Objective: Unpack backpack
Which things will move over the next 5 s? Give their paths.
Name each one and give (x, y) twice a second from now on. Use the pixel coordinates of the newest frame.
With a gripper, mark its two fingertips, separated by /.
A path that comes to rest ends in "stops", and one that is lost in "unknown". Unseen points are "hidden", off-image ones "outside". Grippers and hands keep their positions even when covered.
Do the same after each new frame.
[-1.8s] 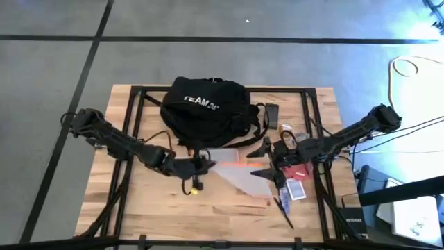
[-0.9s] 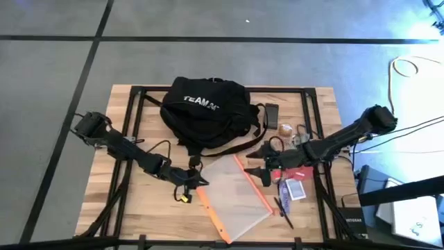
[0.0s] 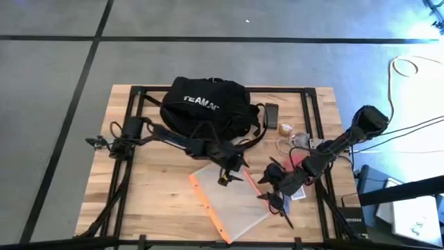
left gripper: (250, 167)/(244, 181) (248, 166)/(242, 176) (250, 167)/(243, 176) (249, 167)/(243, 177) (247, 170)/(243, 177) (246, 173)/(242, 177) stops
right gripper: (257, 183)/(257, 197) (259, 185)/(259, 200) (257, 180)/(255, 194) (257, 180)/(255, 194) (258, 181)/(256, 195) (258, 182)/(256, 196) (258, 178)/(255, 192) (255, 172)/(251, 186) (247, 174)/(245, 188) (245, 177)/(244, 187) (245, 181)/(244, 186)

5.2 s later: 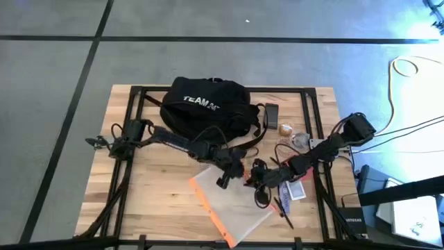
translucent zip pouch with orange trim: (231, 201) (228, 199) (228, 195) (229, 195) (210, 197) (207, 197) (215, 197) (216, 196) (216, 195) (216, 195) (220, 196)
small pink item: hidden hidden hidden hidden (278, 175) hidden hidden hidden hidden hidden (248, 172)
left gripper: (243, 174)/(241, 176) (243, 168)/(236, 178) (243, 173)/(236, 183) (239, 173)/(238, 179) (215, 180)/(213, 183) (214, 181)/(212, 183) (220, 185)/(218, 185) (222, 184)/(220, 185) (224, 183)/(222, 184) (224, 183)/(222, 184) (228, 184)/(226, 184)
right gripper: (245, 183)/(243, 185) (243, 179)/(242, 181) (241, 176)/(241, 178) (242, 176)/(240, 180) (247, 161)/(247, 177) (258, 158)/(257, 174) (270, 158)/(268, 174) (273, 164)/(273, 177) (276, 170)/(277, 181) (273, 173)/(274, 178) (246, 170)/(245, 176)

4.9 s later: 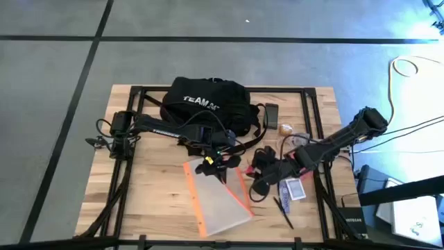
translucent zip pouch with orange trim: (218, 196) (226, 198) (229, 198) (232, 197) (235, 196) (236, 196) (233, 196) stops
small pink item: (250, 171) (242, 175) (247, 175) (244, 176) (236, 184) (229, 191) (227, 192) stops
left gripper: (226, 183)/(223, 184) (235, 185)/(233, 185) (239, 185)/(236, 185) (240, 185)/(237, 185) (240, 183)/(238, 184) (240, 182)/(238, 183) (239, 183)/(236, 184) stops
right gripper: (248, 170)/(246, 174) (242, 171)/(239, 180) (247, 170)/(243, 180) (246, 169)/(243, 179) (258, 163)/(259, 175) (271, 156)/(274, 171) (277, 151)/(281, 168) (290, 162)/(293, 176) (292, 164)/(294, 175) (294, 167)/(295, 173) (293, 167)/(294, 170)

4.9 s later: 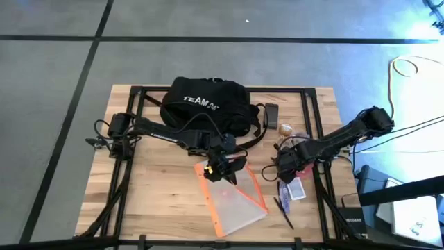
translucent zip pouch with orange trim: (231, 197) (231, 197) (231, 197) (232, 197) (244, 194) (250, 194) (253, 193) stops
small pink item: (225, 193) (225, 193) (225, 193) (225, 193) (234, 192) hidden hidden hidden hidden hidden hidden
flat pink-red packet: (298, 167) (295, 164) (269, 156) (263, 177) (263, 183) (261, 180) (259, 176) (257, 172) (255, 171) (253, 173) (250, 178)
left gripper: (237, 184)/(234, 185) (237, 184)/(234, 185) (237, 183)/(235, 184) (238, 184)/(236, 185) (246, 182)/(244, 183) stops
right gripper: (294, 167)/(295, 171) (290, 165)/(291, 168) (269, 160)/(262, 170) (269, 166)/(267, 192) (270, 169)/(270, 198) (268, 168)/(267, 194) (267, 167)/(263, 189) (264, 165)/(261, 186) (259, 163)/(258, 188) (254, 163)/(254, 184) (266, 159)/(266, 176)

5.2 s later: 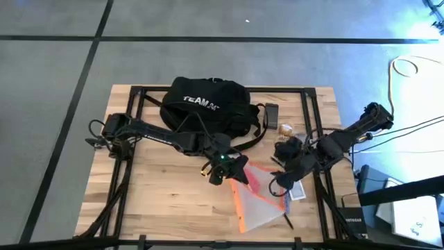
translucent zip pouch with orange trim: (255, 194) (248, 198) (247, 201) stops
flat pink-red packet: (249, 181) (243, 187) stops
right gripper: (271, 157)/(271, 173) (277, 176)/(282, 194) (278, 186)/(288, 196) (280, 194)/(290, 197) (280, 194)/(289, 197) (281, 194)/(289, 196) (281, 187)/(290, 190) stops

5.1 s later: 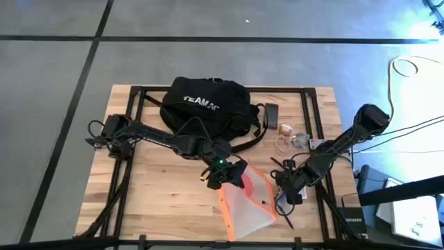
flat pink-red packet: (243, 186) (243, 186) (243, 186) (242, 185) (239, 187) (235, 190) stops
slim purple packet: (283, 194) (284, 190) (284, 186) (284, 172) (277, 161) (271, 151) (270, 149) (269, 147) (268, 146) (270, 147) (270, 152)
right gripper: (283, 190)/(289, 192) (284, 187)/(289, 191) (287, 182)/(290, 186) (288, 167)/(291, 171) (282, 159)/(282, 163) (275, 152)/(273, 156) (273, 149)/(271, 153) (271, 147)/(269, 150) (268, 144)/(266, 147) (270, 145)/(268, 149) (267, 151)/(266, 153)

